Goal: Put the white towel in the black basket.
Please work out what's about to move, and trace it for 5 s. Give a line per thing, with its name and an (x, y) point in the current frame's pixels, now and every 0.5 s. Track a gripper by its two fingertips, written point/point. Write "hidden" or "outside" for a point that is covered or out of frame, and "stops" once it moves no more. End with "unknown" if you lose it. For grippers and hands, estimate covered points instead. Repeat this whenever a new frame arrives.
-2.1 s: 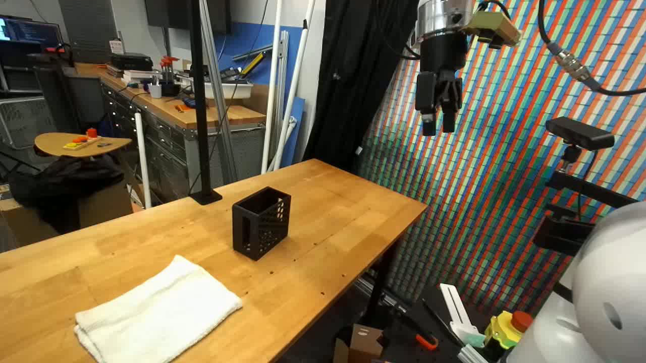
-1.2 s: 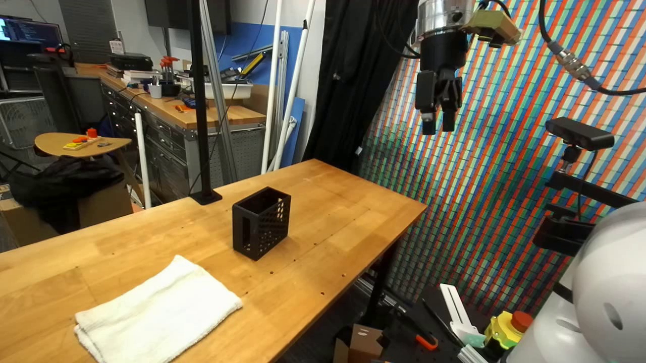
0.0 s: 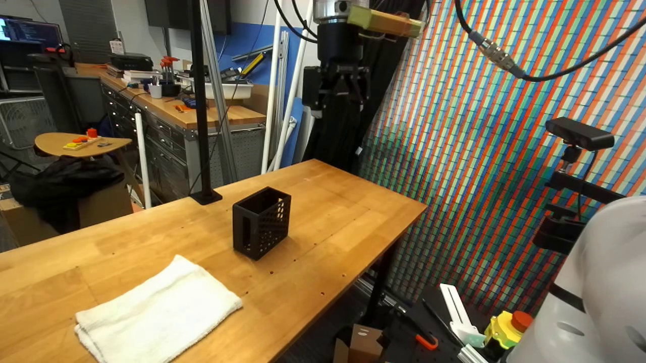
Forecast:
gripper: (354, 124)/(323, 131) (317, 121)/(282, 128) (255, 119)/(205, 126) (206, 130)/(144, 140) (155, 143)/(80, 152) (157, 184)/(90, 201) (162, 223)/(103, 248) (171, 249)/(119, 277) (178, 275)/(133, 305) (178, 293)/(137, 324) (165, 299)/(134, 321)

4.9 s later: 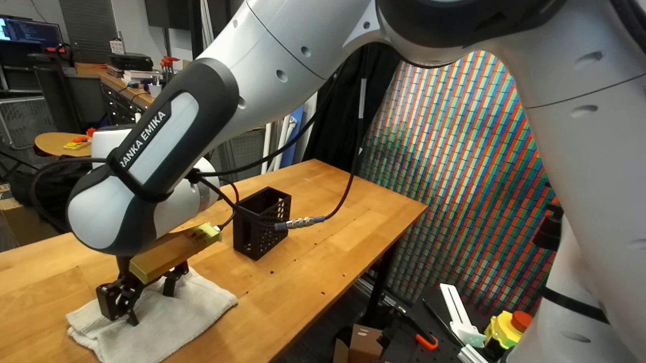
white towel: (151, 314) (141, 317) (151, 306) (186, 273) (237, 216) (276, 173) (272, 164) (271, 169) (267, 182) (260, 192) (257, 197)
gripper: (168, 297)/(134, 321) (140, 309)/(130, 315) (148, 287)/(142, 290) (183, 249)/(178, 252) (242, 191)/(238, 192) (279, 155)/(276, 156) (275, 146)/(272, 147) (274, 153)/(271, 153) (271, 171)/(268, 172) (259, 184)/(256, 185) (255, 194)/(252, 194)

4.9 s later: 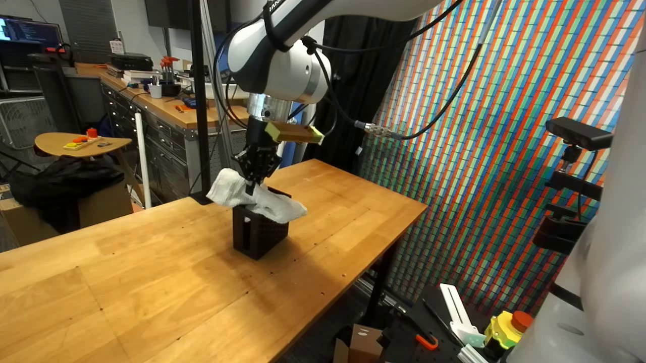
white towel: (256, 198) (261, 196) (261, 199) (261, 200) (259, 202) (259, 205) (263, 207) (267, 207) (261, 208) stops
gripper: (254, 193)/(251, 194) (262, 193)/(259, 193) (256, 201)/(254, 202) (257, 205)/(255, 206) (258, 215)/(256, 216) (258, 223)/(256, 224) (268, 218)/(257, 224) (273, 214)/(261, 220) (260, 218)/(257, 220) stops

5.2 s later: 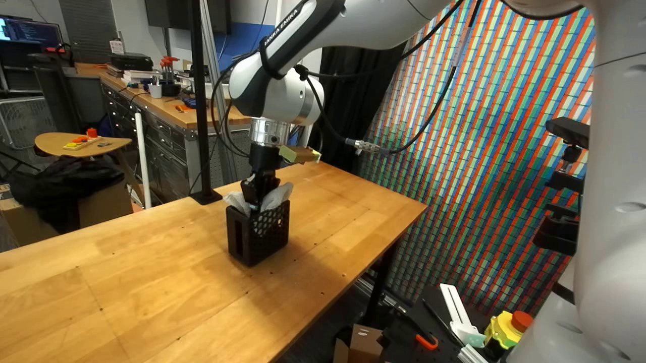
white towel: (259, 207) (259, 208) (259, 208) (257, 208) (256, 208) (255, 208) (255, 208) (255, 208) (255, 212) (249, 219) (247, 221)
black perforated basket: (258, 228) (258, 227) (258, 227) (257, 227) (256, 228) (255, 228) (255, 228) (255, 228) (255, 229) (249, 235) (247, 236)
gripper: (260, 217)/(256, 219) (263, 214)/(253, 218) (264, 210)/(249, 215) (257, 206)/(251, 208) (252, 199)/(249, 200) (256, 184)/(256, 184) (263, 174)/(262, 174) (262, 186)/(261, 187) (266, 205)/(266, 205) (255, 228)/(255, 228) (250, 233)/(250, 234)

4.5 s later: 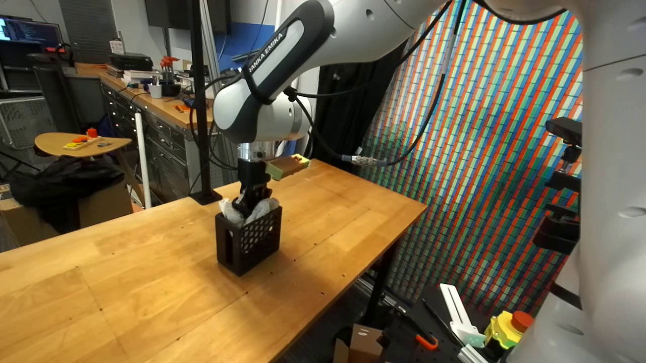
gripper: (254, 229)/(254, 229) (250, 233)/(250, 234) (251, 233)/(251, 233) (261, 230)/(261, 230) (260, 224)/(260, 225) (262, 209)/(262, 209) (264, 193)/(264, 193) (260, 190)/(259, 190) (271, 192)/(258, 200) (280, 196)/(261, 208) (282, 201)/(269, 209)

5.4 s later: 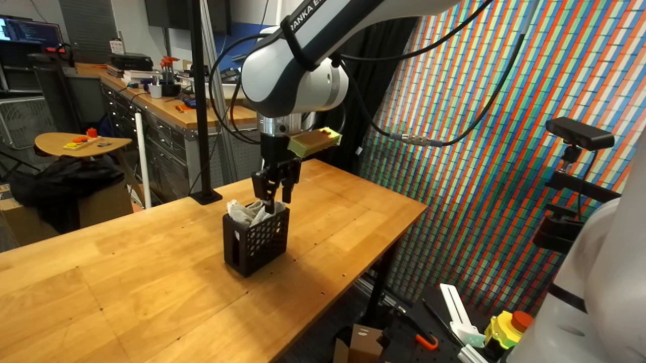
white towel: (255, 222) (254, 222) (251, 222) (242, 227) (236, 234) (239, 238) stops
black perforated basket: (256, 237) (256, 237) (253, 238) (244, 242) stops
gripper: (287, 202)/(271, 212) (277, 209)/(273, 212) (270, 210)/(268, 211) (257, 218)/(255, 220) (253, 233)/(251, 234) (254, 239)/(247, 245) (259, 229)/(245, 239) (249, 226)/(248, 226) (250, 216)/(250, 217) (257, 203)/(245, 212) (247, 197)/(246, 197)

